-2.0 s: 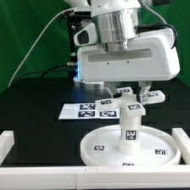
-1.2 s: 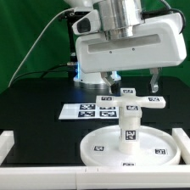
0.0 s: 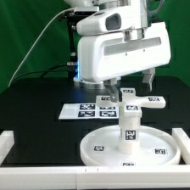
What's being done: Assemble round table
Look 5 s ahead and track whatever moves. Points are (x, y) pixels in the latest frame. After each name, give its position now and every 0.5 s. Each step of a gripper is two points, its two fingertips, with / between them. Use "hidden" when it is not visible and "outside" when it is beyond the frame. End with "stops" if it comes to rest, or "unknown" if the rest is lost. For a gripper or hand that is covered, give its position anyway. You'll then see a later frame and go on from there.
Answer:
white cross-shaped table base: (131, 102) (131, 102) (130, 102) (130, 100) (129, 100) (129, 100) (129, 100) (129, 100) (129, 100) (127, 101) (124, 102)
white cylindrical table leg: (130, 133) (130, 133) (129, 132) (129, 130) (129, 130) (129, 130) (129, 130) (129, 130) (129, 130) (127, 131) (123, 133)
white round tabletop: (130, 149) (130, 149) (129, 149) (129, 146) (129, 146) (129, 146) (129, 146) (129, 146) (129, 146) (128, 147) (124, 149)
gripper: (120, 101)/(144, 93) (119, 103)/(143, 95) (122, 104)/(142, 97) (127, 99)/(129, 99) (128, 97)/(128, 97) (125, 99)/(138, 94) (122, 97)/(142, 88) (119, 102)/(137, 93) (119, 102)/(136, 93) (123, 100)/(133, 94) (128, 97)/(128, 97)

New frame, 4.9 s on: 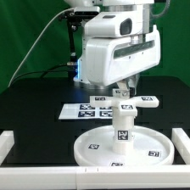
white cross-shaped table base: (124, 102) (124, 102) (124, 102) (124, 102) (124, 102) (124, 102) (125, 102) (128, 103) stops
white cylindrical table leg: (123, 133) (123, 133) (123, 133) (123, 133) (123, 133) (123, 133) (124, 133) (127, 133) (129, 133) stops
white round tabletop: (124, 149) (124, 149) (124, 149) (124, 149) (124, 149) (124, 149) (125, 149) (127, 149) (130, 149) stops
gripper: (128, 97)/(128, 97) (128, 95)/(128, 95) (123, 90)/(135, 84) (118, 95)/(138, 86) (115, 101)/(136, 91) (114, 110)/(134, 100) (117, 108)/(132, 102) (116, 107)/(138, 103) (118, 106)/(141, 104) (122, 104)/(139, 107) (121, 103)/(140, 108)

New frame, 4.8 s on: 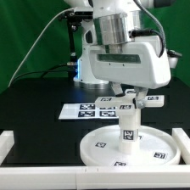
gripper: (123, 103)/(137, 107) (121, 96)/(144, 100) (114, 93)/(146, 91) (114, 96)/(148, 91) (115, 98)/(147, 91) (117, 109)/(147, 102) (120, 109)/(141, 104) (121, 107)/(144, 104) (122, 106)/(142, 107) (120, 106)/(142, 108) (110, 96)/(145, 93)

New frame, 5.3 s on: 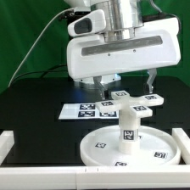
gripper: (110, 98)/(144, 93) (116, 99)/(141, 92) (122, 101)/(134, 93) (124, 102)/(137, 94) (128, 106)/(140, 97) (127, 105)/(141, 97) (125, 105)/(140, 97) (122, 106)/(137, 97) (121, 110)/(136, 101) (122, 108)/(136, 103) (119, 107)/(141, 105)

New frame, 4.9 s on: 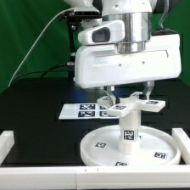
gripper: (119, 107)/(141, 104) (117, 106)/(140, 105) (119, 105)/(139, 106) (120, 104)/(140, 107) (115, 94)/(147, 93) (117, 100)/(151, 95) (117, 102)/(145, 94) (119, 103)/(144, 95) (122, 104)/(143, 96) (118, 107)/(140, 99) (116, 113)/(139, 104)

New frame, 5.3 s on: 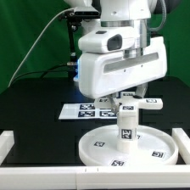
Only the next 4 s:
gripper: (116, 113)/(138, 104) (119, 111)/(139, 107) (120, 109)/(142, 110) (122, 108)/(139, 111) (117, 100)/(145, 103) (114, 99)/(148, 96) (116, 102)/(147, 95) (119, 105)/(135, 95) (119, 107)/(135, 97)

